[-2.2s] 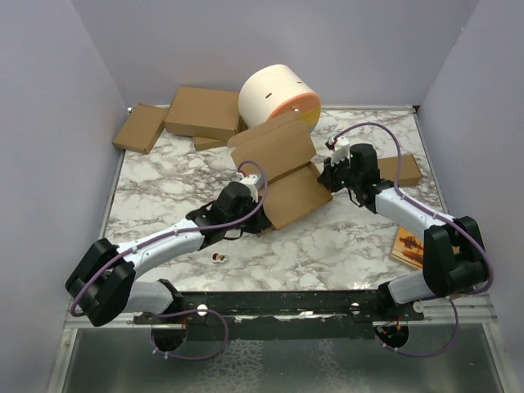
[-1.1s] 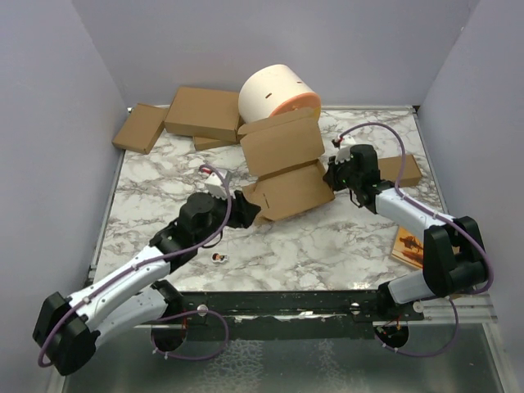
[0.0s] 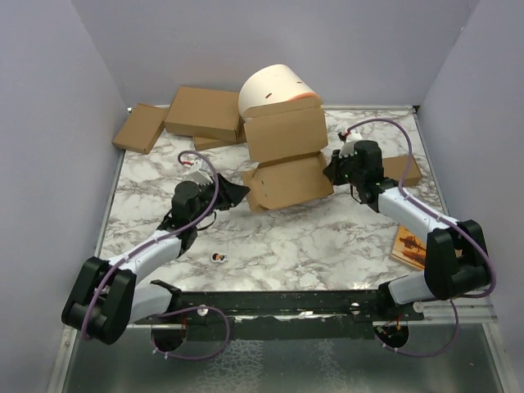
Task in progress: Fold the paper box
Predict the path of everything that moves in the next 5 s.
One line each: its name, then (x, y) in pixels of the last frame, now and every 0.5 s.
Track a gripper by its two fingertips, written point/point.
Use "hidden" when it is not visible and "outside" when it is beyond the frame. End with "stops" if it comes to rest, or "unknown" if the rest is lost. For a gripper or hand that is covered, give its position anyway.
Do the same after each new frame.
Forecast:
brown cardboard box with lid: (287, 154) (288, 159) (289, 164) (290, 169) (290, 170) (289, 171) (287, 173) (286, 174) (284, 175) (282, 176) (278, 176)
robot's left gripper: (243, 189)/(248, 188) (252, 185)/(253, 184) (256, 189)/(258, 189) (260, 194)/(265, 193) (263, 194)/(270, 193) (265, 197)/(267, 196) (260, 202)/(265, 201) (262, 205)/(270, 203) (261, 209)/(266, 208) (260, 211)/(264, 210) (259, 209)/(259, 209)
robot's right gripper: (326, 170)/(327, 170) (326, 171)/(328, 171) (325, 179)/(327, 178) (323, 184)/(324, 183) (321, 187)/(323, 186) (321, 188)/(322, 187) (320, 188)/(321, 188) (319, 188)/(321, 188) stops

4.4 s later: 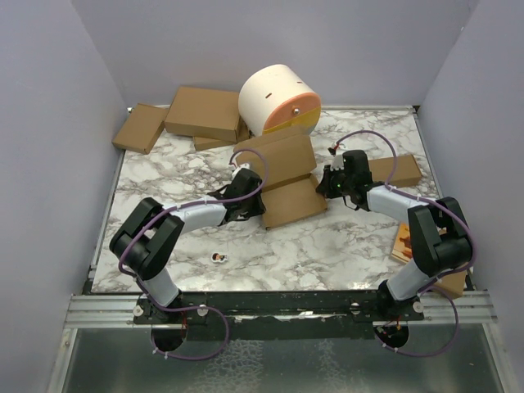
brown cardboard box with lid: (282, 176) (278, 176) (274, 176) (271, 176) (269, 175) stops
robot's left gripper: (260, 210)/(264, 209) (260, 210)/(260, 210) (254, 213)/(260, 213) (251, 213)/(252, 213) (247, 210)/(252, 209) (246, 211)/(253, 210) (247, 220)/(253, 220) (250, 222)/(250, 222) (242, 222)/(252, 220) (242, 212)/(245, 211) (238, 211)/(247, 209)
robot's right gripper: (317, 190)/(319, 189) (316, 190)/(317, 189) (311, 190)/(313, 190) (309, 190)/(310, 189) (306, 187)/(307, 186) stops

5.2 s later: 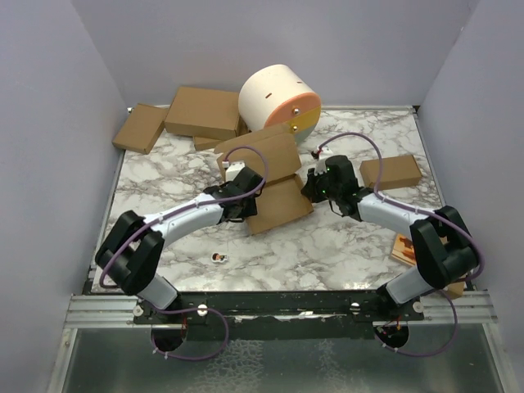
brown cardboard box with lid: (266, 177) (265, 180) (265, 185) (265, 188) (273, 190) (276, 192) (278, 193) (277, 192) (277, 192) (273, 192) (271, 190)
robot's left gripper: (239, 211)/(250, 209) (226, 196)/(245, 194) (211, 195)/(227, 192) (224, 188)/(229, 187) (239, 184)/(239, 184) (247, 185)/(247, 185) (246, 183)/(246, 183) (248, 183)/(248, 183) (247, 182)/(247, 182) (239, 193)/(246, 200) (209, 181)/(234, 191)
robot's right gripper: (303, 191)/(304, 190) (304, 190)/(305, 190) (305, 188)/(306, 187) (304, 191)/(305, 190) (309, 193)/(310, 192) (310, 193)/(313, 191) (309, 191)/(319, 181) (309, 204)/(308, 175) (272, 268)/(253, 244) (259, 264)/(247, 240) (255, 271)/(243, 247)

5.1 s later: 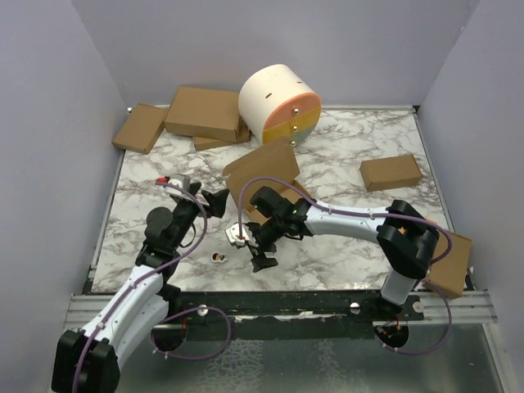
small cartoon figure sticker: (219, 258) (219, 258) hidden hidden hidden hidden (236, 241) (268, 215) (287, 201) (284, 210) (284, 210)
robot's left gripper: (202, 182)/(227, 188) (162, 150)/(192, 145) (153, 181)/(182, 175) (146, 176)/(176, 170) (146, 176)/(176, 170) (142, 177)/(173, 170) (140, 176)/(171, 169) (145, 175)/(175, 169) (155, 173)/(183, 169) (162, 172)/(189, 170) (195, 181)/(213, 179)
robot's right gripper: (253, 271)/(242, 248) (231, 268)/(225, 245) (227, 270)/(223, 252) (225, 265)/(224, 255) (225, 263)/(224, 257) (223, 261)/(222, 255) (245, 240)/(243, 234) (291, 202)/(291, 197) (293, 205)/(293, 199) (287, 216)/(288, 203) (290, 193)/(297, 167)

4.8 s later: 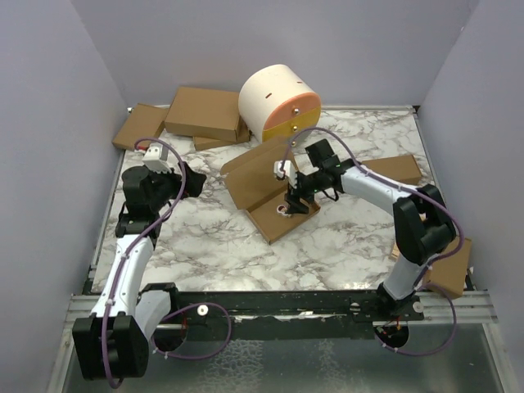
brown cardboard box with lid: (270, 189) (270, 189) (270, 189) (270, 189) (271, 190) (275, 194) (279, 200) (281, 203) (283, 207) (275, 198) (268, 189)
small cartoon figure sticker: (284, 210) (284, 210) (284, 210) (284, 210) (284, 211) (286, 215) (287, 220) (289, 224) (290, 228) (278, 227) (272, 219)
robot's left gripper: (183, 175)/(204, 175) (203, 195)/(217, 192) (206, 196)/(219, 194) (219, 190)/(230, 190) (230, 180)/(231, 180) (238, 182)/(238, 182) (244, 187)/(244, 187) (248, 191)/(248, 191) (247, 191)/(247, 191) (244, 171)/(244, 171) (239, 167)/(239, 167)
robot's right gripper: (288, 212)/(289, 194) (279, 179)/(285, 159) (284, 194)/(286, 170) (297, 184)/(301, 163) (301, 182)/(304, 162) (309, 177)/(313, 164) (311, 177)/(316, 162) (313, 178)/(316, 168) (314, 176)/(315, 175) (315, 175)/(315, 173) (302, 168)/(303, 167)

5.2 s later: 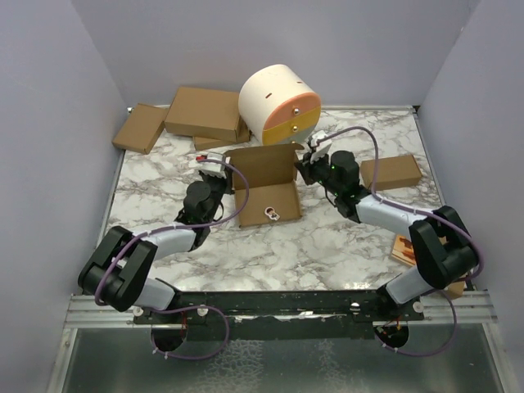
brown cardboard box with lid: (265, 185) (260, 193) (259, 199) (259, 204) (262, 202) (264, 201) (265, 200) (266, 196) (267, 192) (266, 188) (266, 188)
small cartoon figure sticker: (272, 214) (265, 221) (264, 226) (264, 229) (269, 228) (273, 226) (274, 225) (274, 221) (274, 218) (272, 212) (270, 211)
robot's left gripper: (233, 165)/(233, 165) (228, 172)/(228, 172) (228, 178)/(228, 178) (228, 185)/(228, 185) (229, 185)/(229, 185) (233, 186)/(233, 186) (233, 186)/(233, 186) (232, 184)/(236, 185) (234, 184)/(234, 184) (233, 168)/(233, 168) (233, 172)/(233, 172)
robot's right gripper: (295, 163)/(296, 162) (291, 171)/(292, 171) (290, 179)/(291, 179) (290, 185)/(291, 184) (290, 184)/(293, 182) (293, 175)/(297, 172) (294, 172)/(296, 171) (295, 171)/(297, 170) (295, 170)/(297, 170) (292, 155)/(293, 155) (292, 164)/(294, 163)

